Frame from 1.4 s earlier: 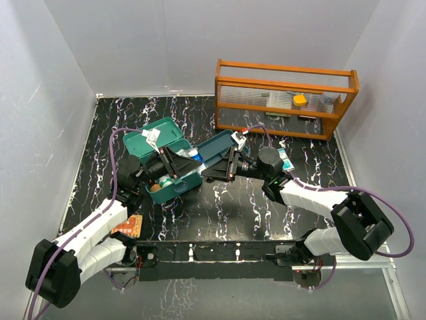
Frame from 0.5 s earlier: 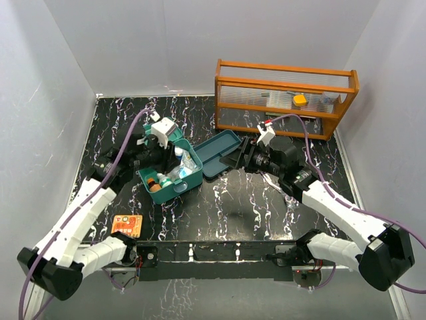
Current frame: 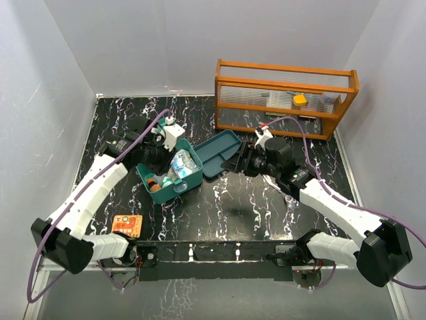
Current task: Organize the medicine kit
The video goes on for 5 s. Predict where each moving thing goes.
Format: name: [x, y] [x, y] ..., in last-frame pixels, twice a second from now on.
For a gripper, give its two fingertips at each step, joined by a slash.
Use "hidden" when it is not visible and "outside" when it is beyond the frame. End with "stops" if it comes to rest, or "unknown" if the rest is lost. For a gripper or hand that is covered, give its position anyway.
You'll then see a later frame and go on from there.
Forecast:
dark teal divided tray: [222, 154] [222, 154] [222, 154] [222, 154] [222, 154] [222, 154] [222, 156] [224, 159] [225, 162] [229, 168] [232, 169]
robot's left gripper: [163, 166]/[168, 170] [163, 179]/[167, 185] [166, 180]/[168, 185] [166, 178]/[170, 184] [169, 182]/[171, 186] [166, 169]/[173, 179] [150, 143]/[170, 151] [155, 156]/[174, 158] [161, 155]/[179, 157] [158, 160]/[177, 158] [153, 160]/[172, 157]
robot's right gripper: [222, 164]/[232, 167] [220, 166]/[230, 168] [219, 165]/[229, 167] [220, 166]/[230, 168] [221, 166]/[231, 167] [235, 162]/[247, 165] [233, 162]/[245, 165] [210, 161]/[220, 163] [219, 170]/[230, 172] [230, 181]/[242, 181] [239, 165]/[251, 166]

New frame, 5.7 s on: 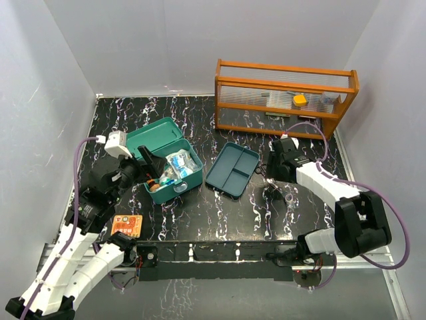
black-handled scissors: [269, 179] [269, 179] [268, 180] [266, 181] [266, 181] [265, 182] [265, 182] [262, 183] [260, 183] [245, 173] [230, 169]
robot's left gripper: [145, 161]/[165, 158] [145, 161]/[165, 159] [145, 159]/[166, 157] [145, 162]/[166, 159] [145, 163]/[167, 160] [145, 163]/[167, 160] [145, 163]/[167, 161] [145, 163]/[166, 162] [145, 163]/[166, 161] [141, 162]/[163, 160] [136, 163]/[158, 158]
robot's right gripper: [269, 177]/[283, 179] [266, 184]/[278, 186] [262, 189]/[268, 190] [260, 191]/[266, 192] [260, 194]/[264, 194] [258, 193]/[264, 193] [258, 193]/[261, 193] [256, 193]/[259, 194] [254, 188]/[257, 189] [245, 174]/[248, 175] [222, 168]/[225, 169]

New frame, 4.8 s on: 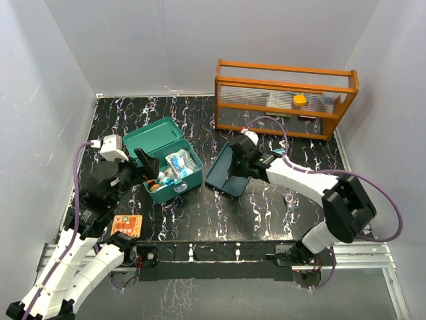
robot's left gripper: [137, 162]/[159, 158] [136, 164]/[158, 159] [137, 164]/[158, 159] [129, 163]/[152, 159] [128, 173]/[151, 169] [123, 178]/[145, 174] [125, 178]/[148, 174] stops
robot's right gripper: [230, 171]/[233, 171] [221, 170]/[224, 170] [220, 174]/[224, 175] [223, 164]/[231, 166] [269, 178]/[283, 185] [285, 180]/[304, 191] [273, 191]/[290, 199] [269, 192]/[286, 200] [268, 196]/[281, 201] [269, 198]/[278, 202] [267, 197]/[273, 199]

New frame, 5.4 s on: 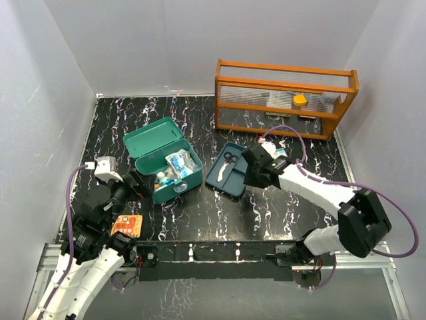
robot's right gripper: [247, 182]/[253, 184] [232, 183]/[239, 185] [231, 183]/[240, 186] [234, 183]/[239, 184] [234, 185]/[237, 186] [236, 172]/[246, 174] [275, 156]/[291, 164] [279, 156]/[293, 162] [277, 157]/[287, 161] [278, 162]/[286, 166] [279, 160]/[286, 164]

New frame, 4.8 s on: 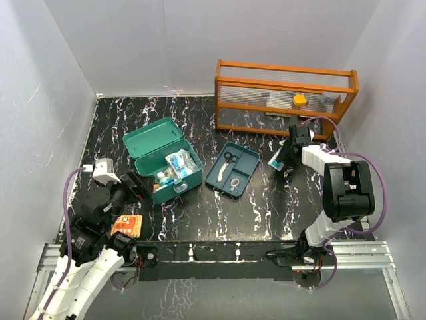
teal and white packet: [278, 159] [278, 158] [278, 157] [275, 153] [252, 155] [245, 163] stops
robot's left gripper: [131, 180]/[153, 175] [131, 180]/[153, 175] [131, 180]/[153, 175] [131, 180]/[153, 175] [130, 180]/[152, 175] [130, 180]/[152, 175] [130, 179]/[152, 175] [138, 178]/[160, 176] [145, 172]/[167, 172] [151, 171]/[172, 173] [177, 152]/[194, 154]
robot's right gripper: [279, 161]/[287, 165] [280, 158]/[286, 161] [283, 159]/[285, 159] [282, 157]/[283, 158] [258, 157]/[260, 157] [251, 164]/[252, 165] [252, 162]/[253, 163] [249, 158]/[253, 161] [245, 151]/[250, 153] [244, 156]/[250, 157] [253, 153]/[261, 156]

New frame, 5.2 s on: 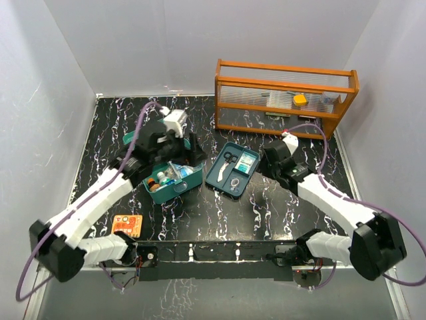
dark teal divided tray: [232, 169] [232, 169] [232, 169] [232, 169] [234, 169] [239, 163] [234, 158] [203, 158] [173, 153] [168, 162] [167, 165]
black-handled scissors: [226, 166] [226, 166] [226, 166] [226, 166] [227, 165] [231, 159] [224, 152] [194, 152] [165, 149] [161, 158] [160, 160]
clear tape roll: [235, 183] [235, 183] [235, 183] [235, 183] [235, 182] [236, 178] [225, 174] [192, 174] [164, 170] [157, 178] [156, 179]
teal and white packet: [246, 163] [246, 163] [246, 163] [246, 163] [248, 163] [255, 160] [251, 158] [220, 161] [190, 153] [184, 164] [182, 165]
robot's left gripper: [191, 152]/[207, 155] [221, 159]/[231, 163] [225, 172]/[232, 175] [230, 172]/[234, 174] [229, 172]/[230, 172] [237, 169]/[238, 169] [232, 158]/[232, 159] [193, 157]/[193, 158] [167, 157]/[167, 157] [162, 163]/[163, 163] [161, 166]/[161, 166]
robot's right gripper: [259, 166]/[267, 169] [273, 174]/[281, 178] [272, 180]/[280, 184] [271, 180]/[279, 185] [271, 181]/[278, 186] [271, 180]/[278, 185] [269, 173]/[276, 178] [262, 172]/[269, 176] [258, 175]/[265, 179] stops

